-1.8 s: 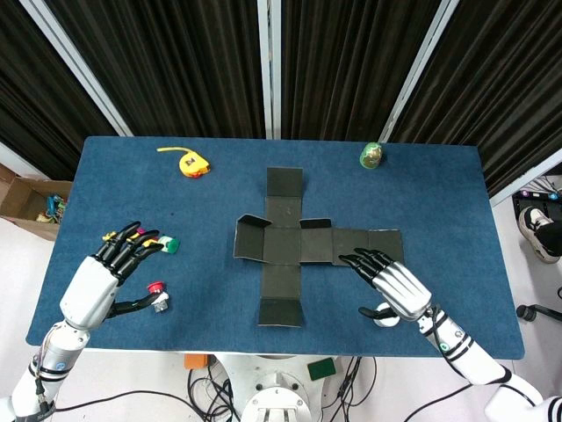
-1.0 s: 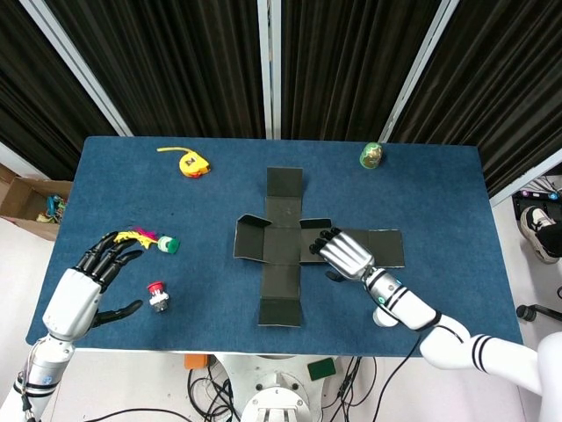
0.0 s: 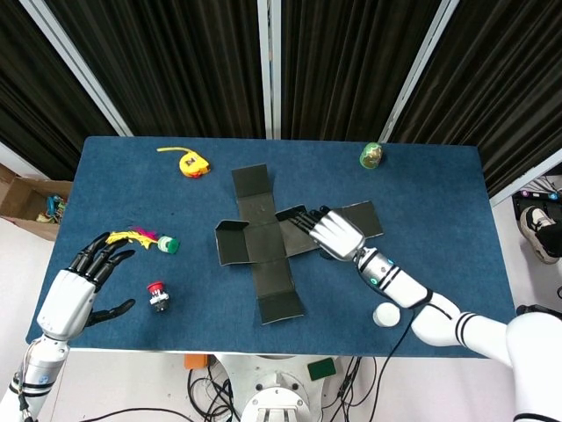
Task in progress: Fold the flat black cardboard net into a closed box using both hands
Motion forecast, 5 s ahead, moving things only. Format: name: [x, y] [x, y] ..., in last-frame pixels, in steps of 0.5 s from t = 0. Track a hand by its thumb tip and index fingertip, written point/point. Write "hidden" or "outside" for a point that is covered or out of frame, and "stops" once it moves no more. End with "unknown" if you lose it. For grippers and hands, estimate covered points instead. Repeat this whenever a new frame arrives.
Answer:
black cardboard box net: [283, 241] [283, 241] [283, 241] [282, 242] [279, 248] [277, 256] [278, 256] [278, 260] stops
left robot hand: [134, 301]/[135, 251] [135, 303]/[136, 254] [135, 305]/[136, 256] [134, 303]/[135, 253] [152, 287]/[158, 236] [194, 271]/[212, 218] [205, 273]/[225, 222] [231, 278]/[243, 220] [245, 287]/[255, 229] [256, 296]/[262, 239] [261, 303]/[258, 251]
right robot hand: [321, 253]/[290, 220] [328, 251]/[306, 211] [333, 250]/[318, 204] [328, 250]/[314, 206] [325, 253]/[310, 211] [322, 259]/[306, 216] [322, 260]/[305, 217] [315, 258]/[293, 217] [298, 256]/[278, 224] [284, 258]/[264, 232] [275, 262]/[251, 238]

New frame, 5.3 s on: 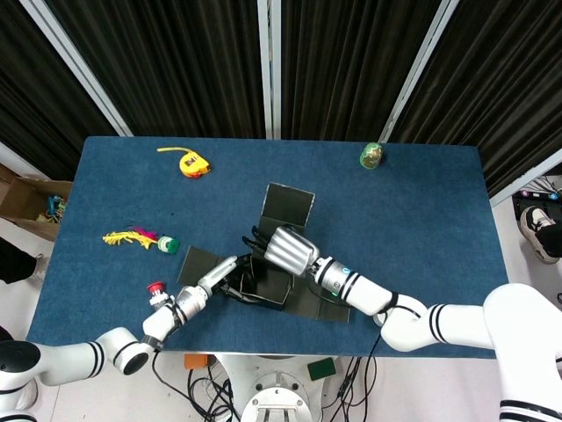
black cardboard box net: [272, 262] [268, 260] [264, 257] [256, 242] [241, 215] [244, 210] [236, 221] [240, 226] [244, 232] [251, 239] [255, 246]
left robot hand: [261, 302]/[255, 255] [256, 300]/[249, 252] [248, 295]/[241, 248] [239, 282]/[227, 239] [217, 252]/[202, 220] [223, 243]/[207, 216] [229, 258]/[217, 224] [239, 268]/[225, 229] [243, 277]/[232, 233] [249, 287]/[242, 240] [253, 293]/[247, 247]
right robot hand: [271, 263]/[242, 237] [288, 261]/[258, 230] [308, 257]/[279, 220] [319, 242]/[296, 198] [377, 238]/[374, 185] [321, 280]/[312, 233] [297, 248]/[279, 196] [282, 251]/[254, 213] [274, 260]/[248, 236] [276, 274]/[261, 258] [277, 282]/[264, 268]

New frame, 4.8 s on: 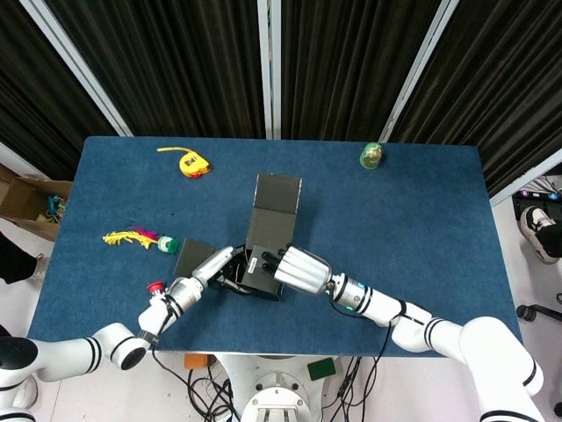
right robot hand: [276, 280]/[263, 266] [278, 285]/[266, 271] [280, 290]/[266, 277] [281, 292]/[266, 279] [281, 294]/[265, 280] [281, 298]/[264, 282] [282, 301]/[265, 285] [285, 302]/[270, 287] stops

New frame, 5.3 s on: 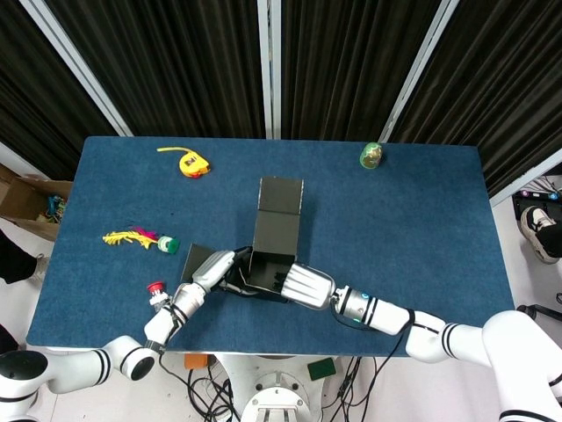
black cardboard box net: [261, 246] [263, 245] [266, 242] [268, 242] [268, 242] [253, 234] [248, 228] [248, 218] [258, 196] [273, 208] [275, 215]
left robot hand: [258, 294]/[253, 248] [261, 294]/[254, 248] [257, 293]/[254, 240] [248, 287]/[244, 233] [235, 284]/[230, 227] [230, 281]/[224, 225] [223, 279]/[214, 220] [216, 284]/[207, 231] [220, 304]/[218, 283] [232, 269]/[230, 249] [249, 265]/[261, 249]
right robot hand: [285, 300]/[273, 284] [287, 293]/[258, 273] [304, 282]/[284, 257] [329, 300]/[317, 248] [296, 301]/[308, 247] [281, 281]/[293, 226] [275, 272]/[286, 220] [269, 263]/[283, 216] [271, 245]/[295, 199] [286, 260]/[307, 212] [283, 273]/[299, 222]

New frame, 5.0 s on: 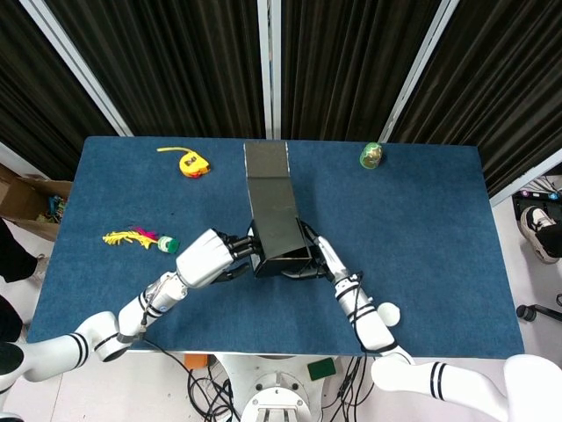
black cardboard box net: [275, 215] [274, 219] [274, 219] [272, 221] [269, 225] [268, 227] [269, 228] [270, 226] [271, 223] [275, 216] [274, 216]
left robot hand: [249, 265]/[261, 249] [251, 261]/[268, 238] [258, 268]/[275, 252] [263, 274]/[280, 263] [265, 278]/[277, 266] [267, 281]/[273, 266] [268, 282]/[272, 267] [266, 279]/[275, 265] [258, 276]/[276, 260] [233, 274]/[255, 248] [214, 262]/[233, 227]
right robot hand: [283, 273]/[299, 222] [281, 275]/[297, 225] [281, 277]/[296, 227] [287, 278]/[296, 227] [288, 279]/[293, 228] [286, 280]/[291, 231] [287, 282]/[292, 233] [287, 280]/[292, 231] [287, 277]/[293, 228] [287, 271]/[297, 222] [285, 275]/[296, 220]

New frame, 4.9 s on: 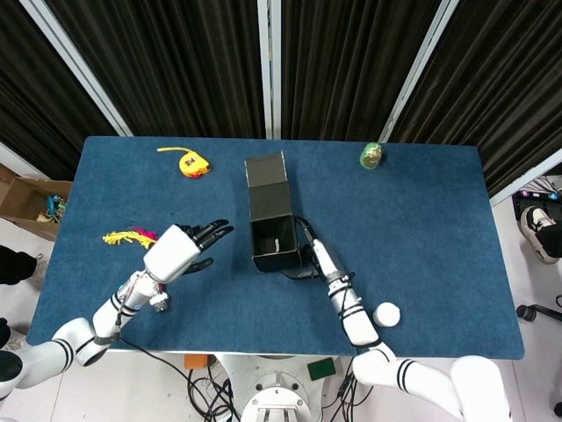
black cardboard box net: [273, 215] [276, 220] [277, 221] [277, 221] [277, 219] [281, 215] [279, 223] [278, 253] [273, 261] [268, 262] [270, 264]
left robot hand: [213, 260]/[234, 229] [216, 269]/[231, 220] [232, 278]/[238, 222] [249, 277]/[249, 225] [261, 274]/[257, 226] [270, 271]/[260, 226] [267, 278]/[256, 229] [264, 280]/[255, 235] [256, 276]/[255, 226] [249, 277]/[254, 225] [245, 281]/[246, 231]
right robot hand: [283, 273]/[294, 218] [292, 284]/[302, 228] [324, 279]/[333, 216] [337, 268]/[349, 201] [347, 265]/[362, 203] [354, 254]/[371, 202] [319, 229]/[334, 191] [259, 222]/[267, 180] [265, 268]/[258, 206] [270, 271]/[255, 213] [275, 273]/[259, 216]

